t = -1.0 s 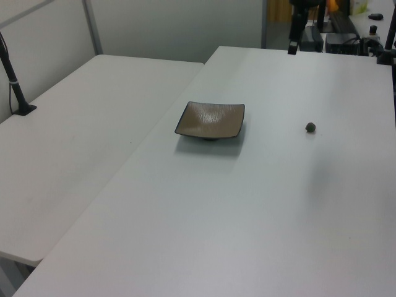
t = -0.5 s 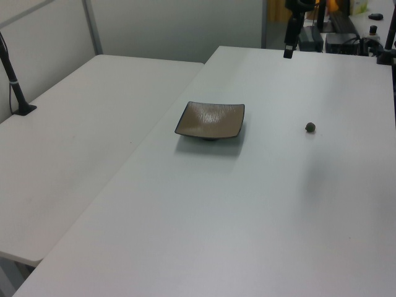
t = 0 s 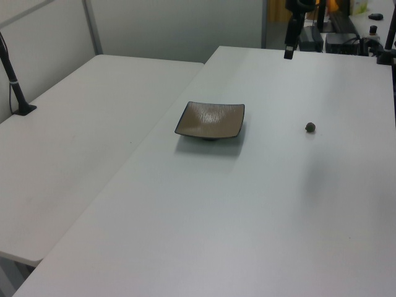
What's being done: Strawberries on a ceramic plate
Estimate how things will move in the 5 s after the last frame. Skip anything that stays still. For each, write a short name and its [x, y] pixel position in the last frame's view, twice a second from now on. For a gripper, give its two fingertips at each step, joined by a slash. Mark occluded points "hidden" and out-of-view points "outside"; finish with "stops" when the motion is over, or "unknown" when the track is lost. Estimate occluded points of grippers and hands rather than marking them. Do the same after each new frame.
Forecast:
small strawberry: [311, 127] [311, 127] [311, 127] [311, 127] [311, 127] [311, 127] [311, 127] [311, 127] [311, 127] [310, 125] [307, 106]
gripper: [293, 48]/[288, 59] [295, 51]/[298, 62] [303, 54]/[315, 63] [310, 67]/[322, 75] [311, 86]/[322, 97] [307, 103]/[318, 115] [305, 114]/[315, 127] [305, 120]/[315, 131] [308, 125]/[316, 133] [309, 128]/[313, 132] [307, 106]/[311, 111]

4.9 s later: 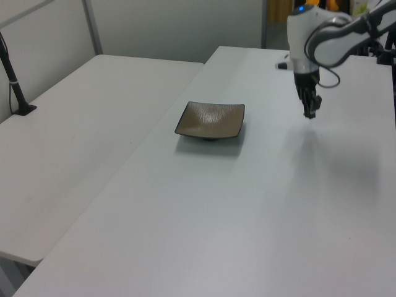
small strawberry: [309, 113] [302, 80] [291, 61] [269, 62] [235, 80] [215, 105] [212, 116] [215, 124] stops
gripper: [308, 115]/[312, 119] [303, 77]/[306, 81] [294, 62]/[296, 66] [271, 63]/[270, 67] [235, 79]/[233, 83] [216, 105]/[213, 109] [213, 118]/[211, 122] [213, 117]/[209, 123] [213, 103]/[206, 115] [248, 77]/[243, 87] [291, 49]/[284, 57]

